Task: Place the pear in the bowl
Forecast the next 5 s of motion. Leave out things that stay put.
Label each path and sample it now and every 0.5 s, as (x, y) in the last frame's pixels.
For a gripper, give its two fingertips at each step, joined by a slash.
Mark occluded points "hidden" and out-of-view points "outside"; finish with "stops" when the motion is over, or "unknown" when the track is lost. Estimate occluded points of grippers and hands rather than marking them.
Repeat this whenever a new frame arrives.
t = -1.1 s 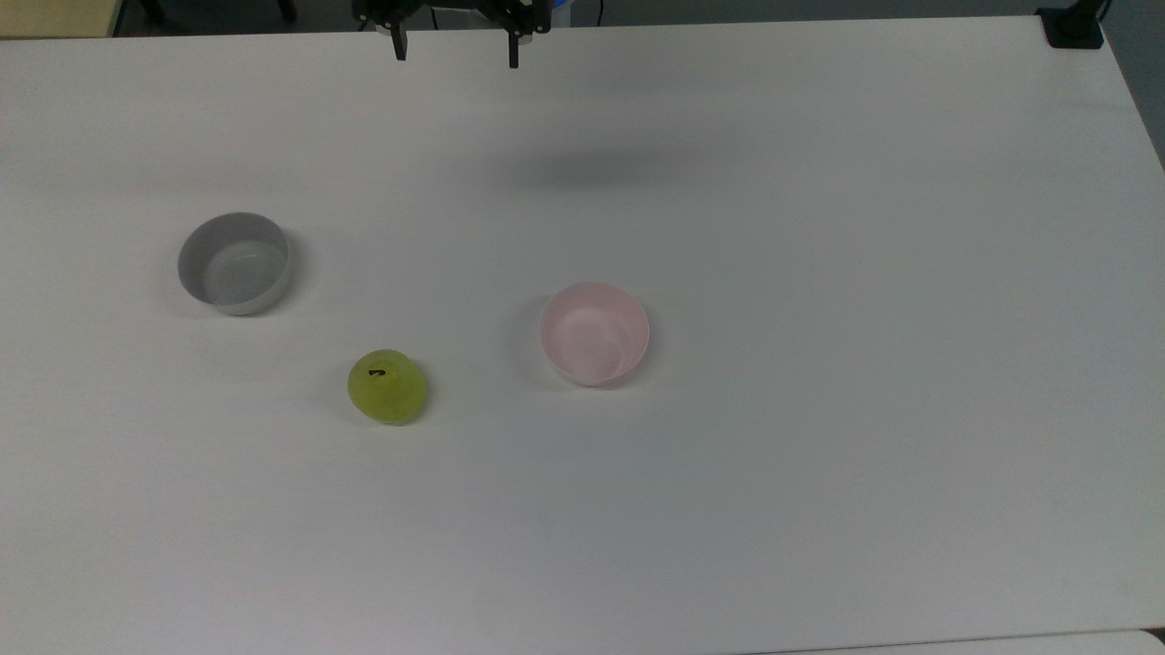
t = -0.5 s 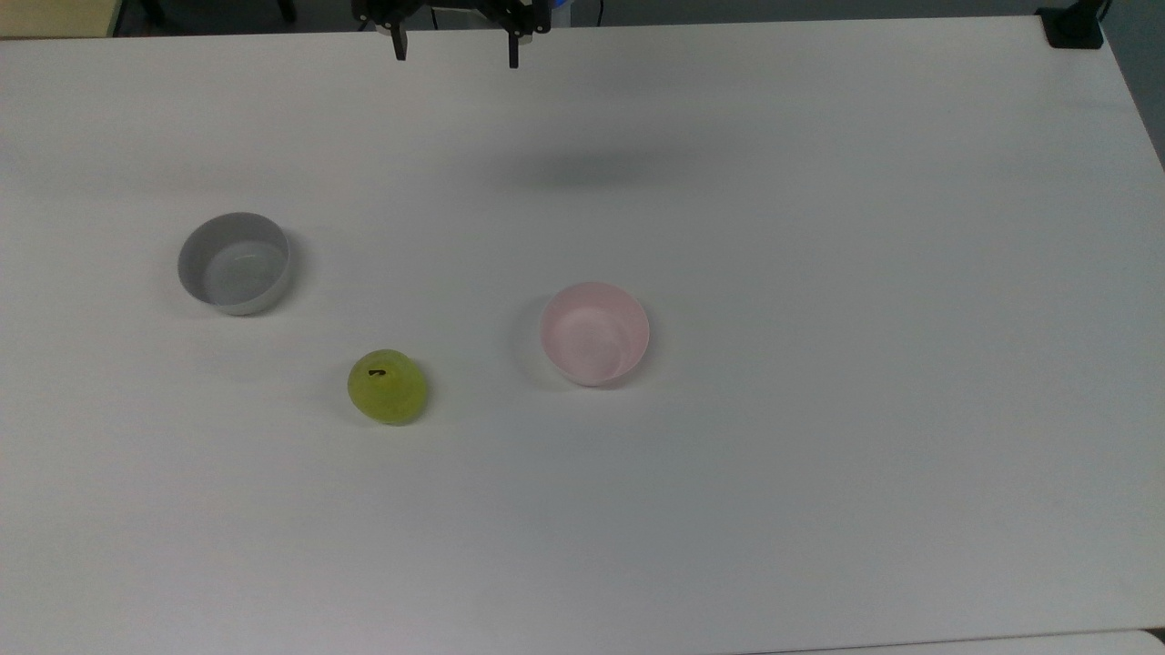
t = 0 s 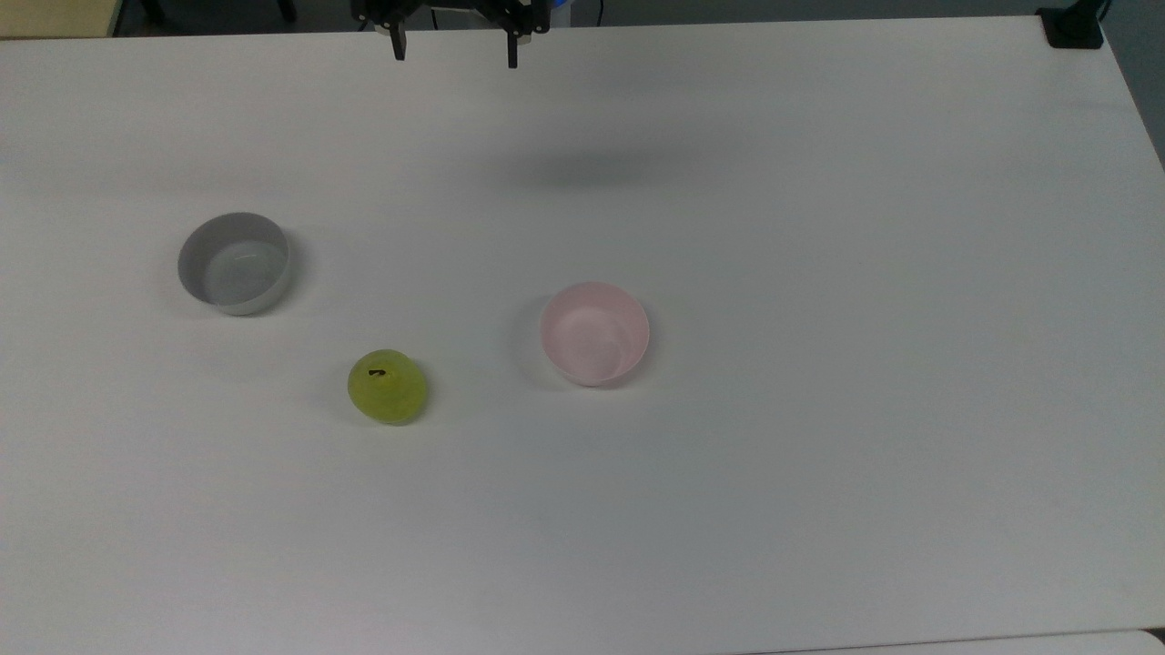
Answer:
green pear: (388, 388) (388, 388) (388, 388) (388, 388) (388, 388) (388, 388) (389, 388) (384, 384) (389, 363) (493, 320) (593, 290)
gripper: (405, 48)/(509, 56) (362, 79)/(467, 90) (312, 198)/(419, 213) (304, 272)/(405, 287) (326, 328)/(415, 338) (337, 360)/(422, 367) (348, 373)/(424, 379) (349, 374)/(423, 380) (331, 354)/(412, 361) (452, 317)/(535, 320) (553, 281)/(630, 280)

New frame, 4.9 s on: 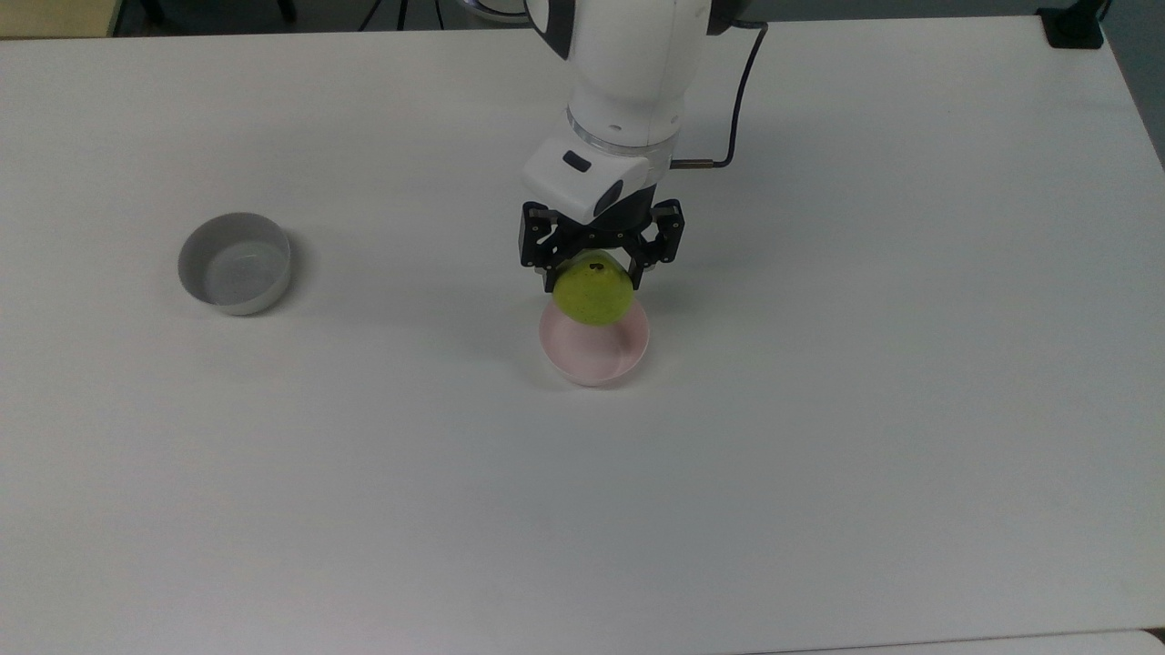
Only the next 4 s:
green pear: (593, 287) (593, 303) (592, 321) (591, 328) (584, 335) stops
gripper: (553, 284)/(630, 282) (554, 291)/(627, 290) (557, 315)/(628, 312) (557, 320)/(629, 317) (553, 319)/(633, 316) (545, 312)/(630, 311) (480, 228)/(577, 238) (371, 80)/(478, 88) (379, 51)/(485, 61)

